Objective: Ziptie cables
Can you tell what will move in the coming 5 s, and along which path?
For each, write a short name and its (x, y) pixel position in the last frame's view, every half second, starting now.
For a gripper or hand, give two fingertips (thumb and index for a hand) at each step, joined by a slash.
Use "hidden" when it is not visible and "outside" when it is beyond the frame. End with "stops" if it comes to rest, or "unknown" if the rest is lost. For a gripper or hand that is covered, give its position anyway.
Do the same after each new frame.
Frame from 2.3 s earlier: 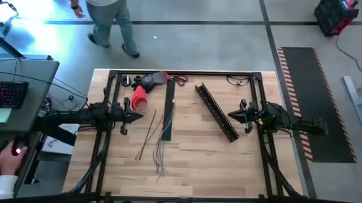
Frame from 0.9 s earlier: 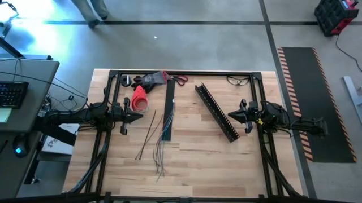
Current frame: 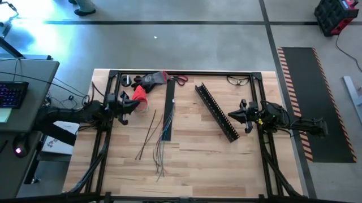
bundle of coloured wires: (162, 138) (162, 138) (162, 138) (162, 138) (163, 137) (157, 137) (123, 144) (123, 148) (159, 159) (134, 157) (121, 176)
black zip tie: (149, 138) (149, 138) (149, 138) (149, 138) (149, 138) (149, 138) (149, 138) (151, 140) (155, 144) (157, 147) (157, 147)
robot's left gripper: (142, 102)/(142, 102) (169, 102)/(170, 104) (171, 98)/(177, 101) (171, 100)/(175, 102) (178, 97)/(178, 97) (156, 124)/(156, 124) (122, 125)/(122, 125) (149, 146)/(149, 146) (175, 152)/(175, 152) (122, 162)/(122, 162) (133, 152)/(133, 152)

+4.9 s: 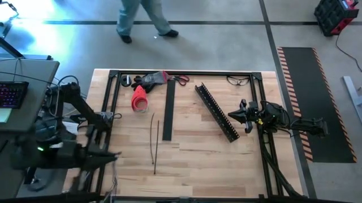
bundle of coloured wires: (114, 178) (149, 168) (170, 162) (177, 159) stops
black zip tie: (157, 147) (157, 147) (160, 145) (162, 141) stops
black zip tie: (151, 138) (151, 138) (154, 139) (158, 138) stops
robot's left gripper: (119, 156)/(119, 156) (179, 163)/(179, 163) (206, 156)/(206, 156) (217, 157)/(217, 157) (220, 149)/(218, 154) (196, 154)/(195, 160) (167, 150)/(168, 156) (166, 149)/(167, 154) (165, 151)/(166, 156) (159, 164)/(158, 170) (152, 169)/(152, 175)
robot's right gripper: (228, 114)/(228, 114) (228, 114)/(228, 114) (228, 114)/(228, 114) (228, 114)/(228, 114) (228, 114)/(228, 114) (228, 114)/(228, 114) (228, 112)/(228, 112) (226, 123)/(226, 123) (198, 150)/(198, 150) (178, 170)/(178, 165) (167, 169)/(170, 164)

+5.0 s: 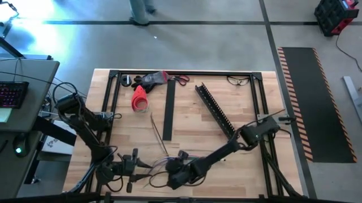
black zip tie: (162, 141) (161, 140) (161, 140) (157, 142) (160, 147) (175, 155) (188, 163) (196, 167) (192, 162) (192, 159) (192, 155)
black zip tie: (158, 138) (158, 138) (158, 138) (154, 138) (150, 139) stops
robot's left gripper: (152, 169)/(152, 175) (152, 169)/(151, 175) (152, 169)/(151, 175) (152, 169)/(151, 175) (152, 169)/(152, 175) (155, 167)/(155, 173) (168, 160)/(168, 165) (175, 153)/(175, 155) (185, 149)/(185, 150) (189, 141)/(189, 142) (187, 156)/(186, 157)
robot's right gripper: (167, 169)/(170, 164) (172, 166)/(175, 162) (170, 163)/(172, 159) (169, 160)/(170, 158) (174, 164)/(174, 164) (193, 172)/(193, 172) (209, 187)/(209, 187) (212, 195)/(212, 195) (202, 189)/(202, 189) (197, 186)/(197, 186) (196, 177)/(196, 177)

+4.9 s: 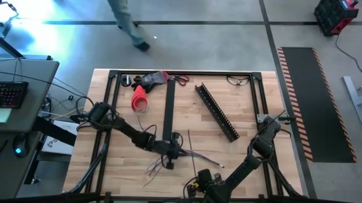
black zip tie: (192, 156) (191, 151) (192, 152) (192, 152) (191, 152) (191, 152) (193, 151) stops
hand on the right: outside outside (173, 7)/(170, 11) (198, 4)/(196, 6) outside outside outside outside outside outside outside
robot's left gripper: (188, 154)/(187, 155) (183, 158)/(183, 159) (179, 163)/(179, 164) (179, 164)/(179, 165) (179, 164)/(179, 165) (179, 164)/(179, 165) (179, 164)/(179, 165) (180, 164)/(179, 165) (181, 165)/(181, 166) (181, 167)/(181, 168) (180, 169)/(180, 170)
robot's right gripper: (197, 178)/(197, 178) (197, 176)/(197, 176) (198, 180)/(198, 179) (198, 181)/(194, 176) (194, 171)/(190, 169) (192, 171)/(190, 170) (185, 168)/(185, 168) (192, 162)/(192, 162) (201, 162)/(201, 162) (200, 167)/(200, 166) (199, 174)/(194, 171)

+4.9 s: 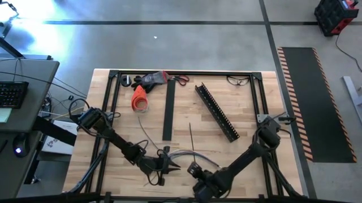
black zip tie: (193, 150) (193, 150) (196, 149) (199, 148) (200, 150) (199, 155) stops
robot's left gripper: (180, 168)/(180, 169) (180, 168)/(180, 169) (181, 168)/(180, 169) (181, 168)/(181, 169) (187, 168)/(187, 168) (197, 167)/(196, 173) (200, 170)/(199, 173) (198, 173)/(198, 173) (200, 171)/(200, 171) stops
robot's right gripper: (198, 175)/(194, 172) (197, 172)/(195, 171) (191, 172)/(191, 172) (192, 167)/(192, 167) (201, 166)/(201, 166) (198, 171)/(198, 171) (196, 175)/(196, 175) (199, 175)/(199, 175) (193, 176)/(193, 174) (194, 171)/(195, 170) (199, 172)/(199, 171)

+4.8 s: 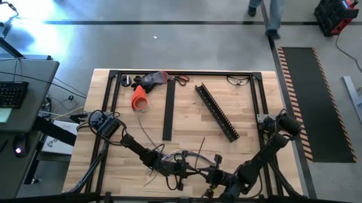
black zip tie: (198, 157) (198, 156) (198, 155) (198, 154) (198, 152) (197, 149) (196, 148) (196, 147) (196, 148) (195, 151) (197, 153)
hand on the right: outside outside outside (314, 108)/(309, 109) (317, 130)/(312, 129) outside outside outside outside outside outside
robot's left gripper: (200, 173)/(200, 173) (200, 170)/(200, 170) (200, 170)/(200, 170) (200, 170)/(200, 170) (198, 169)/(198, 169) stops
robot's right gripper: (197, 171)/(197, 170) (199, 170)/(199, 168) (196, 169)/(196, 168) (199, 170)/(199, 170) (201, 149)/(202, 148) (196, 130)/(200, 125) (199, 131)/(203, 127) (200, 130)/(203, 125) (196, 133)/(199, 129) (194, 139)/(196, 135) (198, 139)/(198, 139)

